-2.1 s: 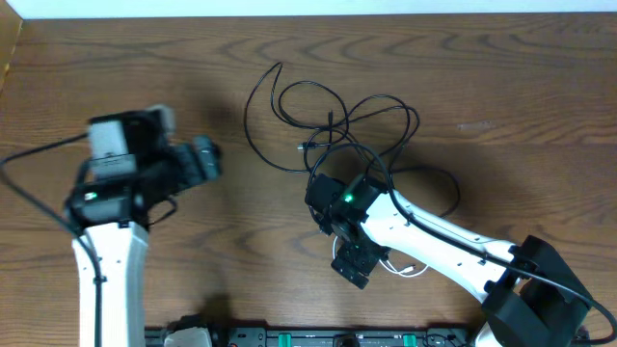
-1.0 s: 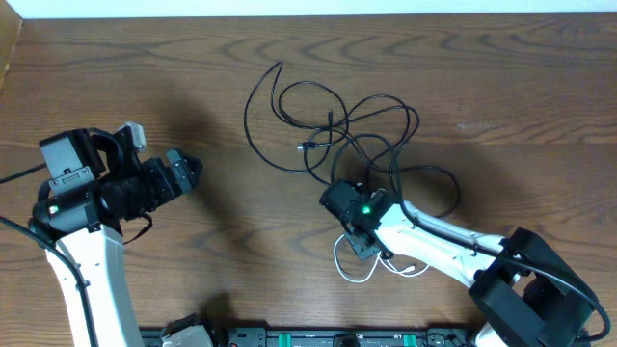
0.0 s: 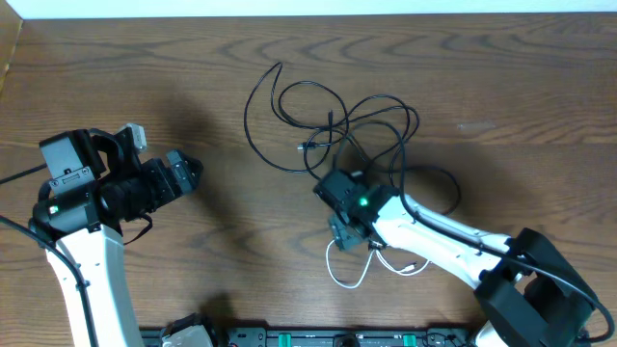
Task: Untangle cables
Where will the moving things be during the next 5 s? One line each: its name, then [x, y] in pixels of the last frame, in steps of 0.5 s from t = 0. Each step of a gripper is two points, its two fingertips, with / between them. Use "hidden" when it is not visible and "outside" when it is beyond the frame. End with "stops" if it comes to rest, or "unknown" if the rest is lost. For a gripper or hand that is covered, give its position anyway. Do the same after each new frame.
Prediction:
white cable: [374, 253] [374, 253] [374, 253] [373, 253] [372, 254] [372, 254] [388, 185] [540, 130] hidden [613, 191] [610, 157]
robot's right gripper: [344, 233]/[378, 221] [382, 254]/[427, 240] [360, 282]/[404, 265] [343, 274]/[385, 262] [356, 261]/[372, 258] [366, 256]/[366, 256] [399, 108]/[399, 108] outside outside outside outside

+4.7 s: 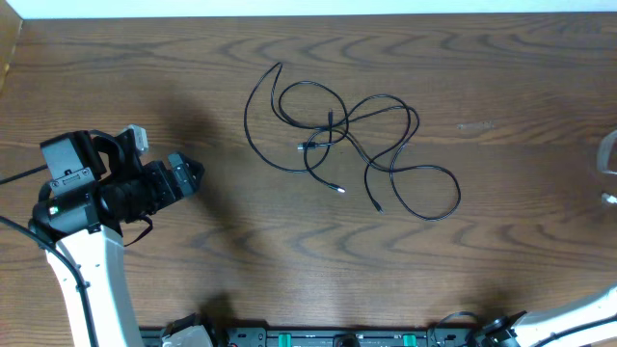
black USB cable: [380, 159] [380, 159] [380, 159] [379, 157] [378, 156] [377, 157] [376, 159] [388, 137] [401, 126] [415, 134] [430, 142]
robot's right gripper: outside outside [466, 109]/[487, 130] [369, 145]/[408, 138] [356, 149]/[396, 141] [353, 176]/[392, 166] [367, 174]/[383, 169] [381, 180]/[381, 180] [433, 31]/[433, 31] [559, 24]/[559, 24] [506, 79]/[506, 79]

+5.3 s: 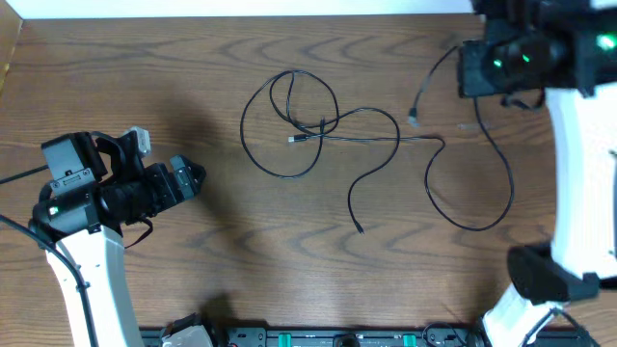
black USB cable: [439, 147] [428, 169] [424, 178] [423, 178] [421, 178] [419, 178] [411, 173] [336, 168] [286, 181] stops
long black cable: [314, 133] [314, 133] [314, 133] [314, 133] [314, 133] [314, 133] [317, 135] [283, 184] [245, 222] stops
robot's left gripper: [161, 187]/[202, 170] [194, 178]/[234, 175] [225, 139]/[267, 149] [268, 115]/[305, 115] [272, 94]/[307, 92] [287, 105]/[304, 103] [272, 52]/[273, 52] [120, 70]/[123, 70] [110, 86]/[113, 85] [121, 93]/[124, 93] [135, 99]/[138, 99]
robot's right gripper: [467, 76]/[467, 76] [438, 109]/[439, 109] [430, 121]/[432, 120] [395, 135]/[402, 132] [364, 162]/[372, 156] [360, 181]/[371, 172] [396, 150]/[398, 148] [411, 145]/[411, 145] [345, 222]/[360, 201] [325, 243]/[336, 223] [320, 230]/[334, 215]

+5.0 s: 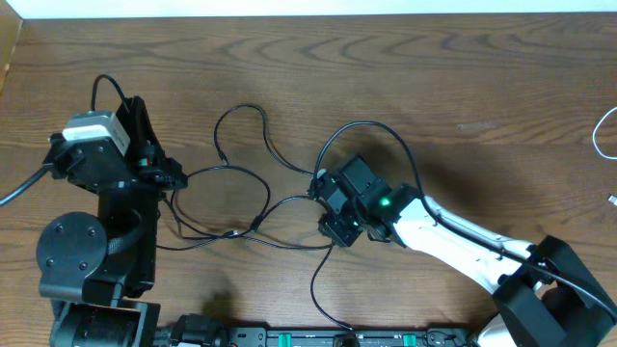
black USB cable: [283, 181] [285, 182] [285, 182] [287, 182] [367, 119] [460, 86] [474, 111] [452, 143] [438, 163] stops
long black cable: [244, 223] [245, 224] [246, 225] [248, 224] [268, 202] [303, 179] [321, 172] [325, 170] stops
robot's left gripper: [135, 99]/[138, 99] [144, 110]/[147, 110] [148, 117]/[151, 117] [154, 126]/[156, 126] [172, 130]/[175, 129] [246, 108]/[247, 108] [323, 112]/[325, 112] [345, 113]/[346, 113] [341, 111]/[343, 111] stops
robot's right gripper: [320, 230]/[334, 215] [327, 231]/[339, 221] [327, 228]/[337, 221] [317, 222]/[317, 222] [410, 40]/[410, 40] [614, 1]/[614, 1] [551, 24]/[551, 24] [417, 106]/[417, 106] [406, 140]/[406, 140] [399, 140]/[408, 137] [396, 159]/[412, 154]

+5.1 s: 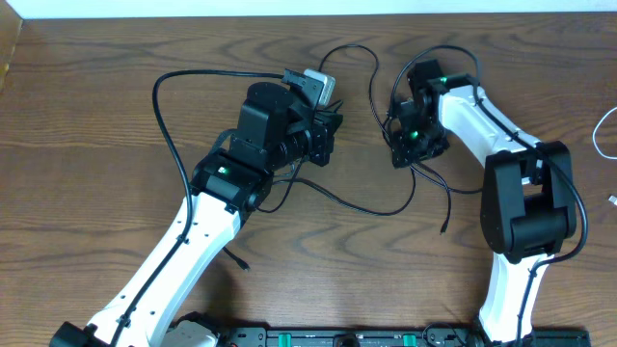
black USB cable: [434, 166] [434, 172] [430, 158] [445, 120] [484, 112] [482, 150] [432, 168] [415, 183] [405, 192] [405, 192] [418, 185]
long black cable: [330, 169] [329, 169] [336, 167] [345, 166] [348, 165] [353, 164] [353, 164] [353, 165] [351, 171] [349, 178] [349, 179]
robot's left gripper: [339, 115]/[341, 115] [339, 115]/[341, 115] [339, 117]/[340, 118] [339, 117]/[340, 118] [339, 117]/[340, 118] [338, 116]/[339, 117] [338, 116]/[339, 117] [338, 116]/[339, 117] [331, 113]/[346, 120] [329, 112]/[344, 119] [309, 103]/[324, 108]
robot's right gripper: [396, 164]/[413, 159] [403, 165]/[405, 164] [410, 178]/[410, 178] [451, 68]/[451, 68] outside [580, 79]/[580, 79] [441, 134]/[441, 134] [404, 177]/[404, 177] [366, 197]/[385, 189] [362, 194]/[378, 189] [368, 198]/[368, 198]

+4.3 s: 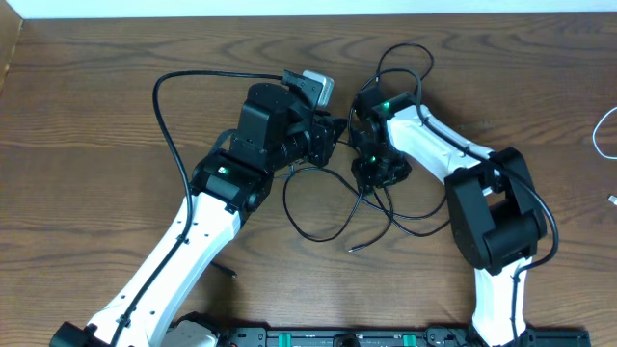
black USB cable: [399, 195] [413, 188] [426, 181] [464, 176] [517, 171] [546, 172] [549, 158] stops
long black cable: [349, 178] [349, 179] [349, 179] [352, 179] [356, 178] [361, 177] stops
robot's left gripper: [331, 114]/[346, 120] [317, 107]/[332, 112] [304, 105]/[320, 109] [304, 107]/[320, 112] [302, 113]/[319, 117] stops
robot's right gripper: [362, 194]/[381, 187] [363, 196]/[375, 192] [388, 202]/[388, 202] [474, 72]/[474, 72] outside outside outside [545, 110]/[581, 145] [506, 131]/[534, 167] [473, 154]/[493, 185] [473, 168]/[475, 173]

